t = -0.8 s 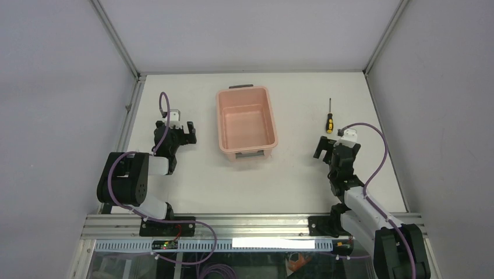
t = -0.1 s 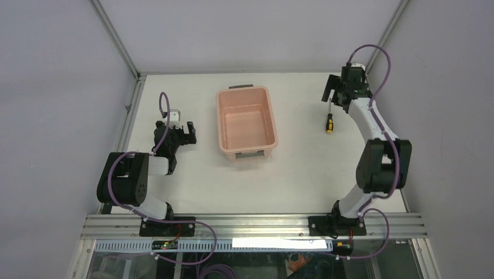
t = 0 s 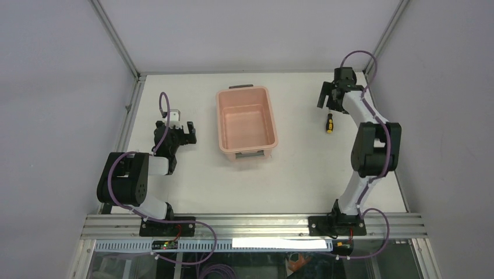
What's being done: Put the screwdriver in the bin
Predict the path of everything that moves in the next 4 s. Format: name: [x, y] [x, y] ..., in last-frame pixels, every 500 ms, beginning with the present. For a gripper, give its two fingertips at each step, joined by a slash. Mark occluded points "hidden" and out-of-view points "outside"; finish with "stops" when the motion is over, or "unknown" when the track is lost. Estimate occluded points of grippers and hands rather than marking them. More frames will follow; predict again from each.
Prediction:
yellow and black screwdriver: [330, 118] [330, 118] [336, 95] [288, 78] [241, 101] hidden hidden [242, 135] [242, 135]
robot's right gripper: [324, 107]/[344, 111] [330, 126]/[332, 127] [337, 109]/[343, 110] [287, 92]/[293, 92] [241, 111]/[247, 110] [243, 143]/[249, 142] [242, 147]/[252, 144] [242, 102]/[266, 95] [340, 85]/[367, 90]

